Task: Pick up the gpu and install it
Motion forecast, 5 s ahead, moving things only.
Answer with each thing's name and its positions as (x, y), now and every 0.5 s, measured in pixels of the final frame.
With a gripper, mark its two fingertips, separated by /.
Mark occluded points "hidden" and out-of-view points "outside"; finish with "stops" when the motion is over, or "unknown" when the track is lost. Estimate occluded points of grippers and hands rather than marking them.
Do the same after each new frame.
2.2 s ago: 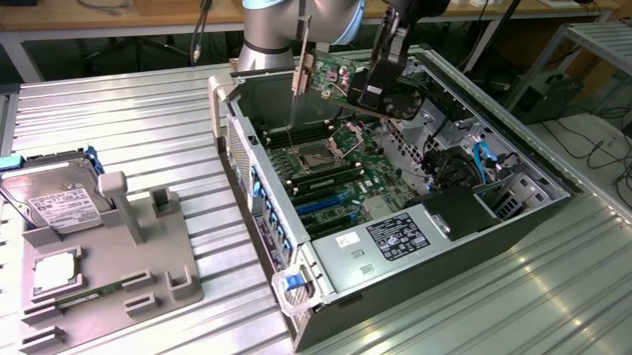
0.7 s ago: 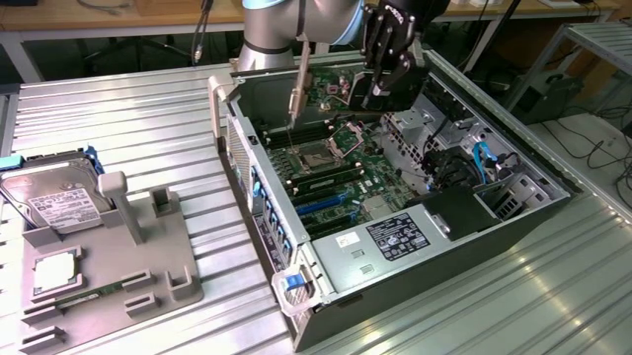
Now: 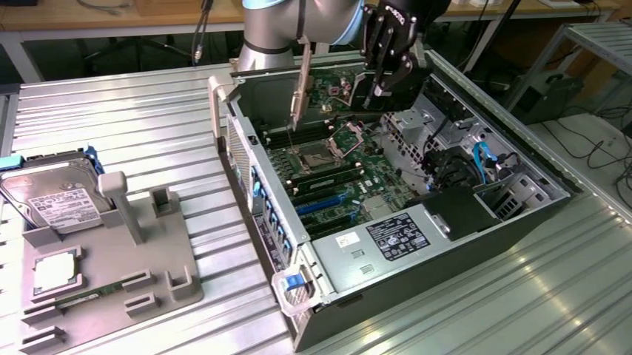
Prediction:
green graphics card: (355, 89) (355, 90) (355, 92) (355, 95) (354, 99) (354, 102) (353, 106) (352, 111) (350, 114) (348, 118) (346, 123)
gripper: (366, 97)/(371, 106) (366, 97)/(371, 106) (366, 98)/(372, 107) (369, 98)/(375, 107) (368, 102)/(374, 111) (366, 106)/(372, 115) (364, 108)/(370, 117) (363, 113)/(369, 121) (362, 117)/(368, 125) (358, 121)/(364, 130) (356, 125)/(362, 134)

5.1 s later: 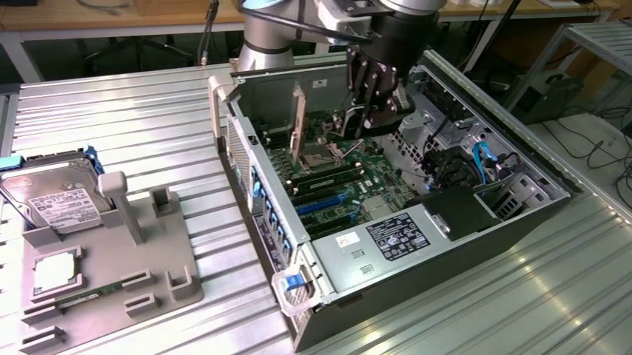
green graphics card: (346, 124) (345, 128) (344, 132) (343, 136) (341, 141) (340, 145) (338, 150) (336, 154) (334, 157) (334, 160) (332, 163)
gripper: (356, 126)/(362, 135) (355, 130)/(361, 139) (354, 132)/(360, 141) (353, 136)/(359, 145) (350, 140)/(356, 149) (349, 145)/(354, 153) (346, 149)/(351, 157) (344, 153)/(349, 161) (343, 156)/(348, 164) (341, 159)/(347, 167) (339, 161)/(344, 170)

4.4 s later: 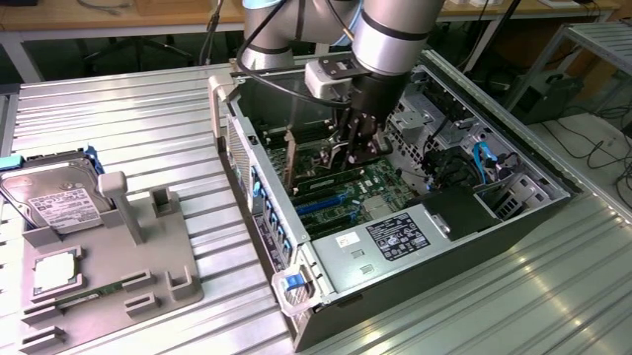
green graphics card: (334, 160) (333, 162) (332, 165) (334, 170) (332, 172) (329, 175) (328, 177) (326, 181) (325, 184) (323, 187) (322, 189)
gripper: (342, 158)/(347, 167) (339, 160)/(344, 169) (340, 164)/(345, 173) (341, 167)/(346, 176) (340, 170)/(345, 179) (337, 172)/(342, 181) (337, 175)/(342, 184) (336, 178)/(340, 187) (333, 181)/(338, 190) (332, 184)/(337, 193) (331, 186)/(336, 195)

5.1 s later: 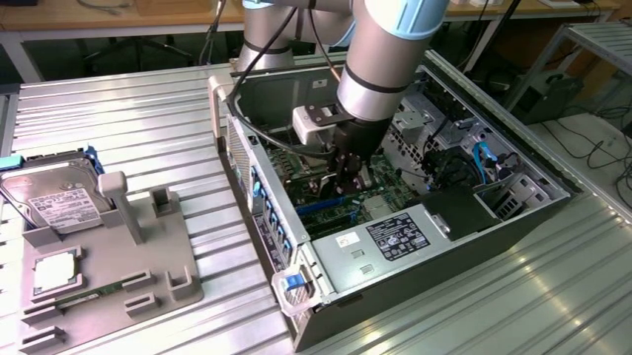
green graphics card: (322, 189) (320, 192) (318, 195) (317, 198) stops

